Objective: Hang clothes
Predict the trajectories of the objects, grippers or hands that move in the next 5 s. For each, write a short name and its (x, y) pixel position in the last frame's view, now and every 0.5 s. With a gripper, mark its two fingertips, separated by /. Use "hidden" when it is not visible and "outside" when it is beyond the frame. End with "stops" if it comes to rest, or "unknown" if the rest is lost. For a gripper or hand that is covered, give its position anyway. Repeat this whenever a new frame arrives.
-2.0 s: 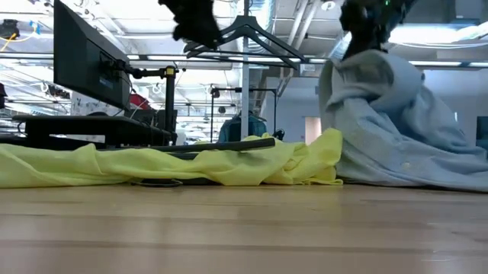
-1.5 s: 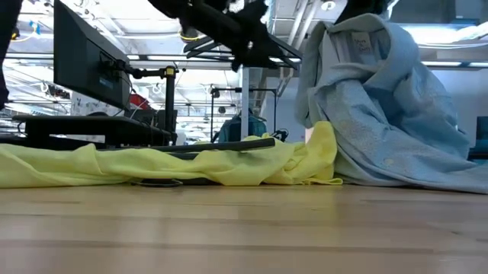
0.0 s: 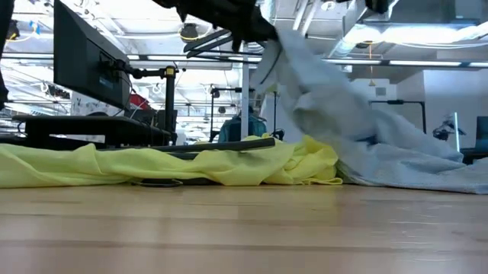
light blue patterned shirt: (358, 133) (351, 132) (343, 131) (338, 120) (332, 113) (331, 134) (339, 149) (339, 151) (337, 153) (329, 154) (330, 156)
black clothes hanger: (172, 149) (172, 149) (172, 149) (172, 149) (172, 149) (172, 149) (172, 149) (169, 150) (160, 151) (130, 153) (130, 153)
yellow shirt: (175, 165) (175, 165) (175, 165) (175, 165) (175, 165) (175, 165) (175, 165) (174, 166) (169, 167) (154, 169) (154, 169)
robot's left gripper: (278, 35)/(278, 35) (269, 45)/(269, 45) (270, 36)/(270, 36) (253, 20)/(253, 20) (222, 57)/(222, 57) (215, 89)/(215, 89) (196, 101)/(196, 101) (191, 103)/(191, 103) (191, 103)/(191, 103) (191, 102)/(191, 102) (172, 100)/(174, 98)
robot's right gripper: outside/(336, 4) (316, 16)/(322, 32) (298, 100)/(309, 106) (317, 59)/(317, 59) (332, 40)/(332, 40) (316, 39)/(319, 45) (260, 76)/(269, 94) (238, 127)/(251, 146) (222, 143)/(235, 162) stops

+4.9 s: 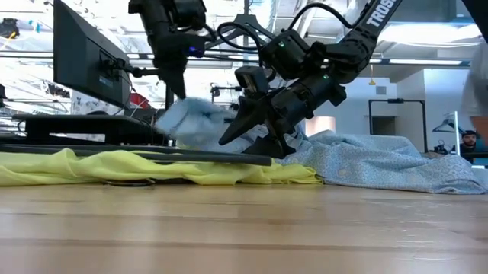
black clothes hanger: (130, 153) (130, 153) (130, 153) (134, 153) (143, 141) (141, 124) (117, 77) (156, 59) (240, 57) (279, 49) (299, 51)
robot's left gripper: (182, 99)/(183, 98) (136, 100)/(137, 95) (143, 153)/(141, 154) (154, 167)/(153, 167) (157, 165)/(156, 166) (154, 92)/(153, 88) (184, 27)/(185, 22) (180, 1)/outside (171, 33)/(173, 28) (184, 83)/(188, 77) (180, 106)/(182, 103)
robot's right gripper: (223, 145)/(233, 162) (225, 146)/(235, 162) (226, 146)/(235, 163) (226, 146)/(235, 163) (227, 148)/(232, 157) (229, 124)/(230, 128) (204, 87)/(204, 90) (235, 52)/(235, 54) (299, 42)/(299, 43) (337, 14)/(337, 16) (357, 30)/(358, 31)

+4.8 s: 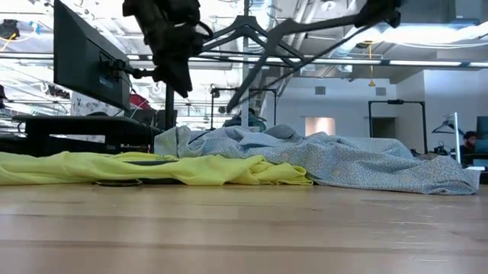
light blue patterned shirt: (320, 158) (320, 158) (320, 158) (315, 150) (310, 146) (295, 136) (280, 128) (270, 122) (260, 117) (252, 117) (247, 119)
black clothes hanger: (297, 47) (301, 56) (303, 58) (287, 40) (285, 42) (280, 33) (268, 26) (258, 29) (248, 31) (244, 37) (242, 43)
robot's left gripper: (187, 95)/(190, 89) (182, 124)/(183, 121) (184, 151)/(185, 147) (198, 106)/(198, 106) (207, 79)/(207, 79) (205, 61)/(206, 61) (199, 42)/(199, 42) (212, 10)/(212, 10) (219, 3)/(219, 3) (216, 14)/(216, 14) (221, 11)/(221, 11)
robot's right gripper: (354, 23)/(354, 25) (356, 31)/(357, 32) (356, 30)/(357, 32) outside/(373, 0) (362, 2)/(362, 4) (357, 8)/(357, 10) outside outside (307, 19)/(307, 20) (303, 41)/(304, 43) (282, 47)/(283, 49)

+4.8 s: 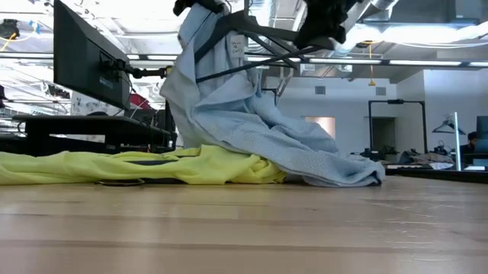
light blue patterned shirt: (250, 119) (244, 120) (238, 119) (233, 122) (228, 125) (227, 124) (229, 125) (239, 132) (253, 143) (267, 155) (267, 157)
black clothes hanger: (246, 44) (236, 43) (229, 37) (217, 33) (210, 34) (217, 27) (222, 16) (229, 34) (240, 72) (252, 109) (312, 150)
robot's left gripper: (219, 10)/(219, 10) (216, 21)/(217, 18) (210, 21)/(210, 19) outside (190, 18)/(191, 16) (200, 19)/(200, 17) outside (191, 39)/(191, 41) (180, 11)/(182, 9) (173, 24)/(177, 20) (185, 31)/(187, 27)
robot's right gripper: (296, 47)/(297, 49) (276, 45)/(277, 46) (274, 42)/(276, 44) (261, 18)/(262, 20) (258, 11)/(259, 13) (258, 3)/(259, 5) outside outside (292, 16)/(292, 17) (321, 101)/(322, 104) (368, 113)/(374, 129)

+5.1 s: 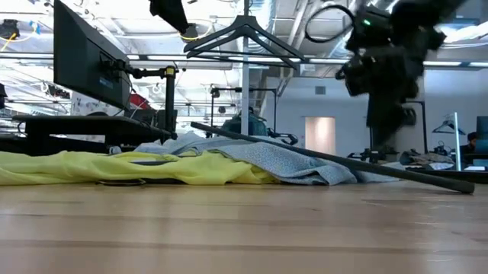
black clothes hanger: (320, 156) (320, 158) (322, 157) (304, 152) (291, 115) (283, 52) (272, 25) (260, 3) (248, 1) (251, 2) (269, 18)
robot's left gripper: (184, 32)/(186, 28) (196, 44)/(197, 39) (265, 107)/(262, 104) (269, 151)/(267, 152) (271, 123)/(272, 124) (267, 52)/(267, 53) (269, 27)/(269, 28) (261, 4)/(262, 5) (261, 1)/(262, 1) (262, 2)/(263, 3) (254, 34)/(258, 28)
robot's right gripper: (368, 127)/(375, 143) (365, 153)/(377, 171) (356, 118)/(364, 141) (370, 117)/(375, 141) (366, 56)/(367, 86) outside (354, 1)/(354, 24) outside/(361, 14) outside outside (351, 6)/(351, 12)

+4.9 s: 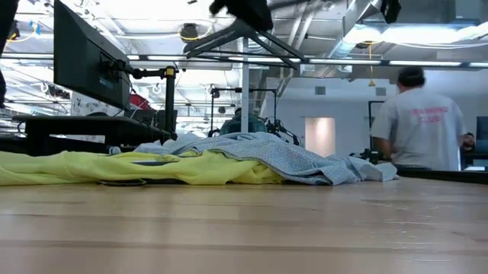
light blue patterned shirt: (267, 156) (267, 156) (267, 156) (267, 156) (267, 156) (267, 156) (264, 155) (244, 145) (240, 139) (237, 136) (232, 132)
black clothes hanger: (263, 9) (290, 55) (297, 80) (297, 82) (297, 82) (298, 78) (294, 59) (263, 25) (238, 44) (223, 63) (210, 68)
robot's left gripper: (264, 27)/(268, 25) (187, 54)/(190, 52) (166, 115)/(169, 114) (156, 153)/(159, 152) (157, 157)/(159, 156) (158, 161)/(161, 159) (170, 140)/(170, 140) (195, 86)/(195, 86) (201, 63)/(201, 63) (200, 52)/(200, 52) (206, 33)/(206, 33)
robot's right gripper: outside (350, 22)/(351, 27) (343, 36)/(345, 40) (343, 38)/(346, 43) (344, 39)/(346, 44) (345, 40)/(347, 45) (350, 12)/(352, 17) outside (291, 3)/(293, 7) (261, 28)/(264, 31) (240, 42)/(244, 45)

